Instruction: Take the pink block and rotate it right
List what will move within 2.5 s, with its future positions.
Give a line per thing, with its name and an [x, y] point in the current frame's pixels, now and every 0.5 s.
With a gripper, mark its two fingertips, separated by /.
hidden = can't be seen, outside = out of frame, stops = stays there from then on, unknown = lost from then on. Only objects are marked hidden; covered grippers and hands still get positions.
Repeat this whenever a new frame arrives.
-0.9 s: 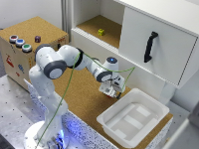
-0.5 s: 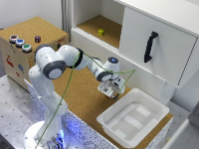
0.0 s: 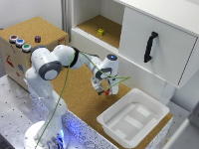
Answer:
pink block: [107, 92] [101, 90] [99, 91] stops
gripper: [112, 90]/[110, 87] [103, 88]/[105, 85] [99, 91]/[102, 89] [98, 91]/[103, 86] [100, 88]/[98, 80] [102, 87]/[95, 82]

